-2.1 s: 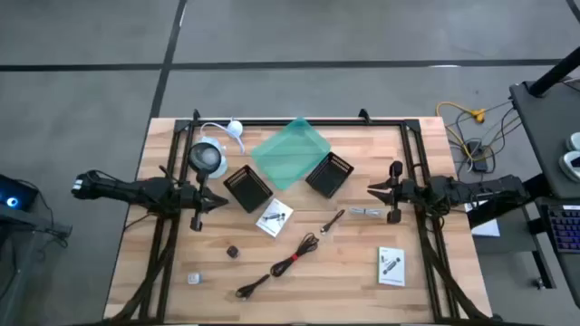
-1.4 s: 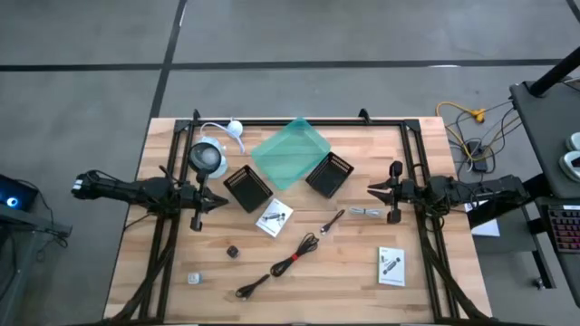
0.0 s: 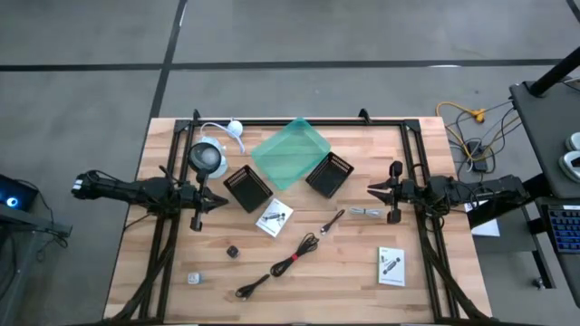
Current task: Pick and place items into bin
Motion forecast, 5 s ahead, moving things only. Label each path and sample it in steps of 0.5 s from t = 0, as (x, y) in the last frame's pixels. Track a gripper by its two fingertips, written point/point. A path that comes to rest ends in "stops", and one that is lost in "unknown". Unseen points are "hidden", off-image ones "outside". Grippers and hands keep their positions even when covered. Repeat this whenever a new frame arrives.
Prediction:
robot's left gripper: (229, 202)/(229, 202) (229, 203)/(229, 203) (229, 202)/(229, 202) (229, 203)/(229, 203) (229, 202)/(229, 203) (229, 202)/(229, 202) (229, 203)/(229, 203) (229, 201)/(229, 201) (222, 191)/(222, 191) (230, 181)/(232, 191) (237, 183)/(238, 195)
robot's right gripper: (366, 190)/(366, 188) (366, 190)/(366, 188) (366, 190)/(366, 188) (366, 190)/(366, 188) (366, 190)/(366, 188) (366, 190)/(366, 188) (366, 190)/(366, 188) (368, 187)/(369, 185) (371, 177)/(372, 172) (363, 181)/(366, 169) (365, 187)/(367, 176)

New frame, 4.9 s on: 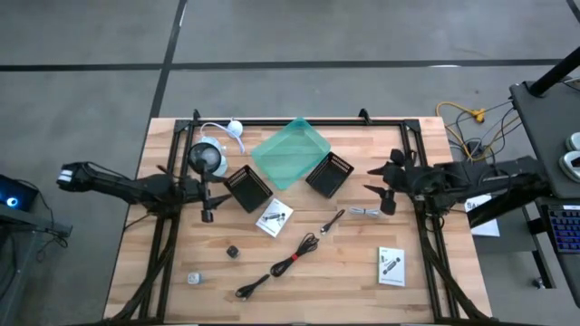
white bundled cable: (366, 212) hidden hidden hidden hidden hidden hidden hidden hidden (335, 204) (325, 170)
robot's right gripper: (364, 185)/(366, 174) (360, 196)/(362, 185) (359, 207)/(360, 197) (361, 213)/(363, 203) (361, 214)/(362, 205) (362, 216)/(363, 206) (363, 215)/(364, 211) (364, 213)/(364, 212) (351, 212)/(351, 211) (333, 206)/(332, 204) (315, 169)/(315, 167)

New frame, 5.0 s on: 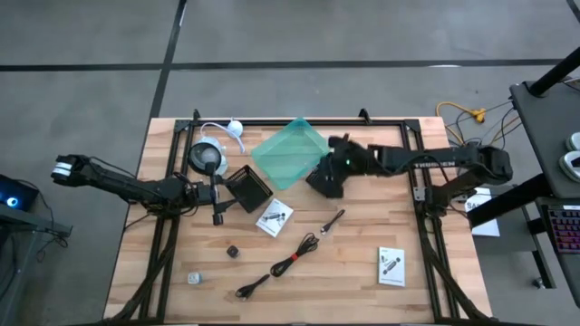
white bundled cable: (325, 170) hidden hidden hidden hidden hidden (303, 145) stops
robot's right gripper: (315, 169)/(315, 167) (311, 138)/(312, 137) (300, 131)/(300, 130) (297, 132)/(298, 131) (303, 137)/(304, 136) (304, 140)/(307, 135) (311, 168)/(311, 161) (327, 212)/(325, 206) (335, 223)/(332, 218) (334, 226)/(331, 220) (332, 226)/(330, 222)

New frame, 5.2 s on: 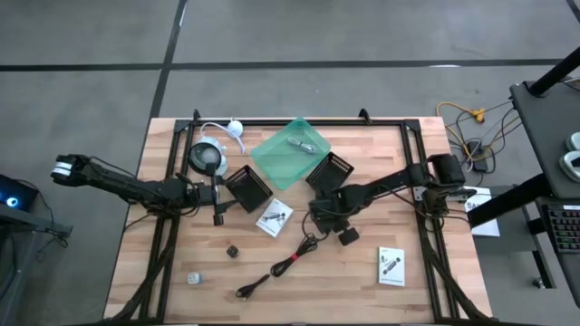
thin black cable: hidden hidden hidden hidden (310, 132) (309, 135) (304, 144) stops
robot's right gripper: (332, 225)/(330, 222) (328, 222)/(327, 221) (312, 191)/(311, 191) (305, 136)/(305, 136) (306, 139)/(306, 139) (307, 136)/(307, 136) (303, 139)/(306, 134) (299, 178)/(299, 171) (308, 233)/(302, 225) (312, 242)/(303, 230) (314, 244)/(307, 234)

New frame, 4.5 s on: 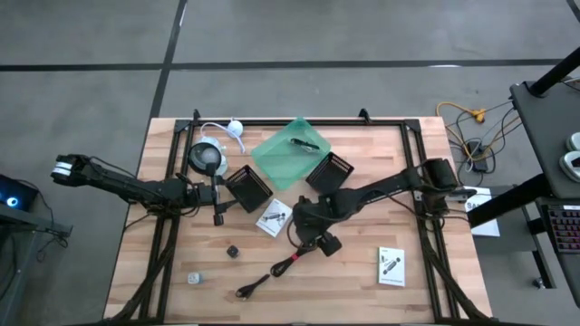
black cable with red tie: (295, 255) (297, 255) (299, 255) (303, 239) (299, 163) (301, 139) (305, 142) (303, 150) stops
robot's right gripper: (312, 242)/(303, 230) (314, 244)/(307, 234) (316, 240)/(314, 238) (324, 227)/(323, 226) (320, 160)/(320, 160) (324, 140)/(324, 139) (323, 144)/(324, 143) (320, 151)/(322, 145) (318, 173)/(319, 167) (343, 179)/(343, 172) (366, 179)/(367, 172)

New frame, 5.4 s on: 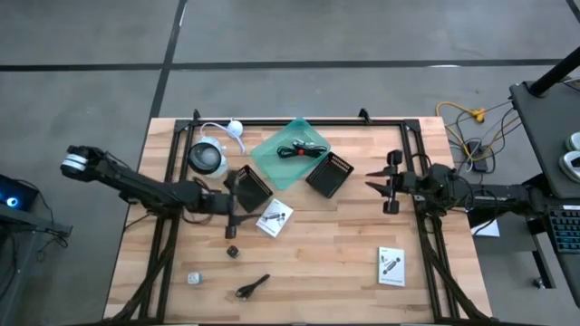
black bundled cable: (252, 287) (252, 287) (252, 287) (252, 287) (252, 287) (251, 285) hidden (288, 172) stops
robot's left gripper: (265, 199)/(264, 213) (287, 230)/(289, 241) (276, 267)/(282, 277) (260, 276)/(267, 285) (259, 276)/(264, 285) (262, 281)/(262, 282) (295, 227)/(295, 227) (294, 167)/(294, 167) (290, 152)/(292, 155) (294, 161)/(297, 171) (273, 207)/(279, 217)
robot's right gripper: (364, 181)/(364, 176) (361, 185)/(361, 180) (359, 190)/(359, 186) (359, 191)/(359, 186) (359, 191)/(359, 187) (359, 191)/(359, 187) (359, 191)/(359, 187) (359, 190)/(359, 187) (360, 187)/(360, 183) stops

